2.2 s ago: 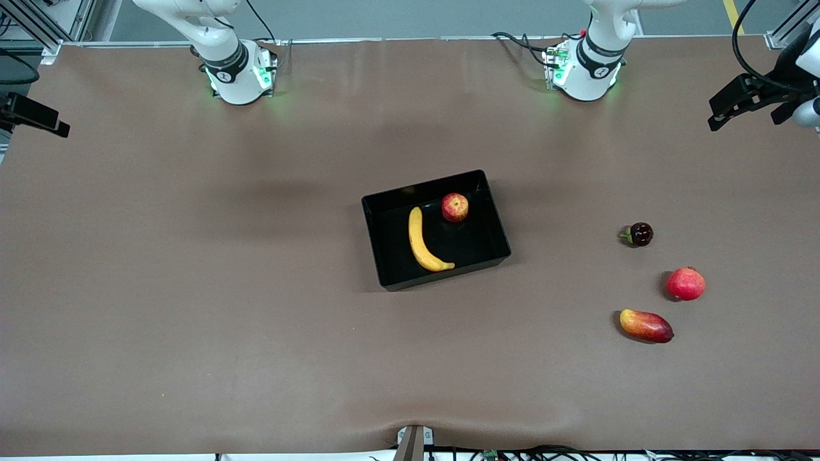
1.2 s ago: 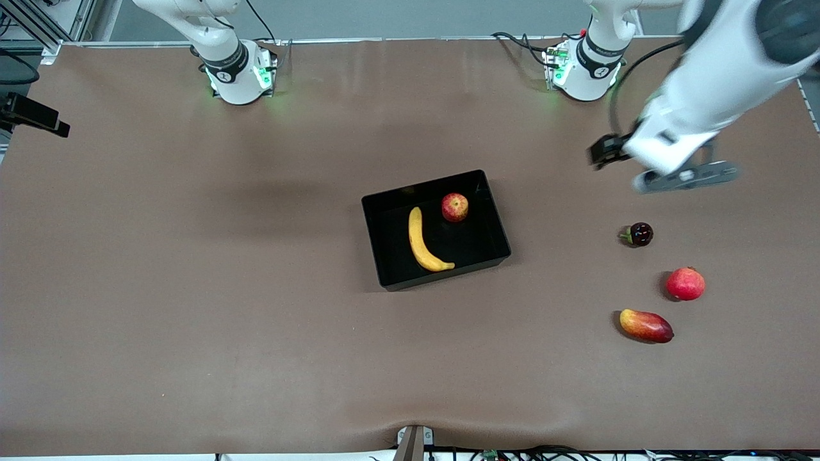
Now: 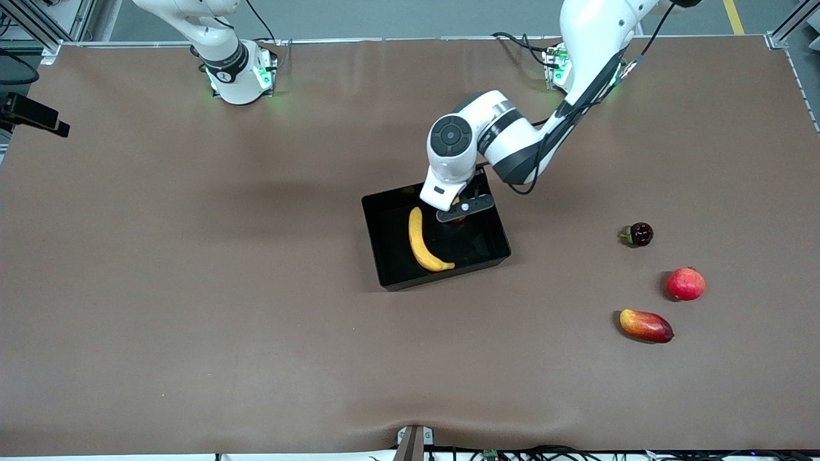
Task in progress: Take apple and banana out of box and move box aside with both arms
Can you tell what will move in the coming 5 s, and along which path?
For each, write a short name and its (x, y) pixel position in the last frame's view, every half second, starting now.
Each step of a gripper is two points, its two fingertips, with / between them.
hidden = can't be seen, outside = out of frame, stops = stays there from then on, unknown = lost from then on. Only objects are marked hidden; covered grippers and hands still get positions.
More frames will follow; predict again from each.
red-yellow apple: (455, 207) (455, 207) (456, 208) (486, 215) (555, 230) (618, 268) (637, 277) (644, 279) stops
robot's left gripper: (438, 198)/(472, 187) (435, 209)/(466, 198) (438, 210)/(461, 201) (450, 217)/(475, 205) (539, 234)/(569, 218) (600, 267)/(627, 252) (621, 279)/(645, 267) (632, 279)/(655, 268) (631, 282)/(664, 269) (617, 268)/(656, 253) (529, 246)/(567, 230)

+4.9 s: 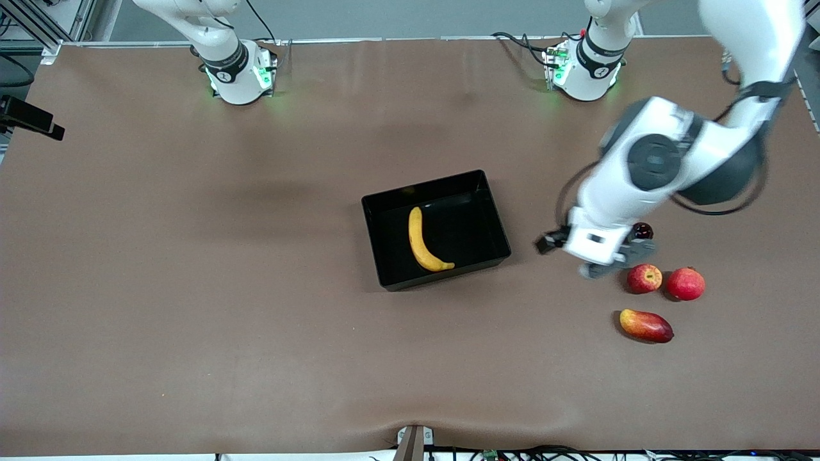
yellow banana: (424, 243) (424, 243) (424, 243) (424, 243) (422, 241) (428, 236) (459, 227) (527, 243) (588, 263) (597, 272) (596, 278)
robot's left gripper: (548, 251)/(586, 234) (440, 229)/(474, 211) (408, 246)/(435, 227) (403, 262)/(427, 241) (402, 258)/(417, 247) (411, 255)/(422, 246) (427, 238)/(439, 228) (534, 260)/(548, 251) (578, 275)/(595, 272) (580, 277)/(595, 279) (582, 279)/(595, 281)
robot's right gripper: (9, 127)/(61, 134) (9, 128)/(61, 135) (19, 136)/(70, 142) (73, 170)/(117, 173) (143, 171)/(185, 173) (188, 179)/(228, 180) (231, 196)/(268, 196) (291, 215)/(328, 212) (341, 232)/(375, 231) (363, 243)/(382, 241) (371, 247)/(373, 247)

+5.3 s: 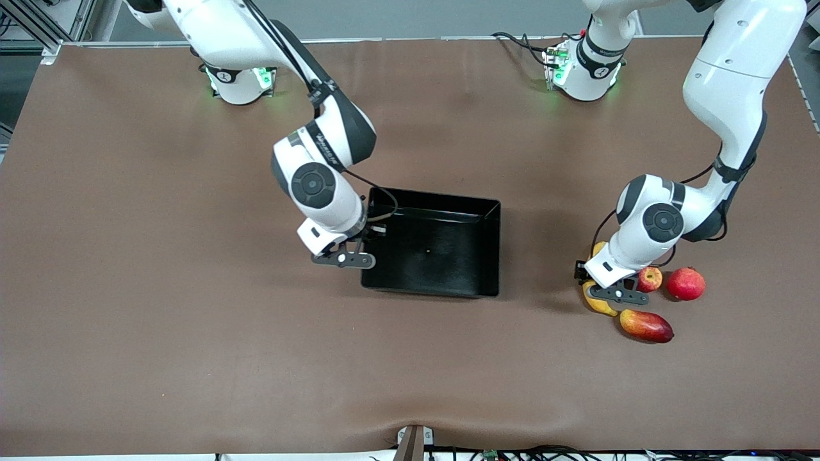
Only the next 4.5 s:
black rectangular box: (432, 242) (357, 238) (282, 235) (211, 235) (182, 238) stops
robot's left gripper: (582, 283)/(604, 286) (612, 280)/(655, 281) (681, 256)/(733, 250) (729, 190)/(794, 182) (733, 152)/(799, 147) (733, 144)/(794, 138) (736, 145)/(796, 138) (732, 144)/(793, 138) (738, 142)/(799, 135) (732, 137)/(793, 131)
robot's right gripper: (364, 239)/(367, 239) (296, 231)/(298, 232) (216, 226)/(219, 227) (134, 236)/(136, 236) (113, 236)/(115, 236) (117, 235)/(128, 235) (64, 231)/(95, 226) outside/(36, 223) outside/(37, 172) (16, 130)/(65, 120)

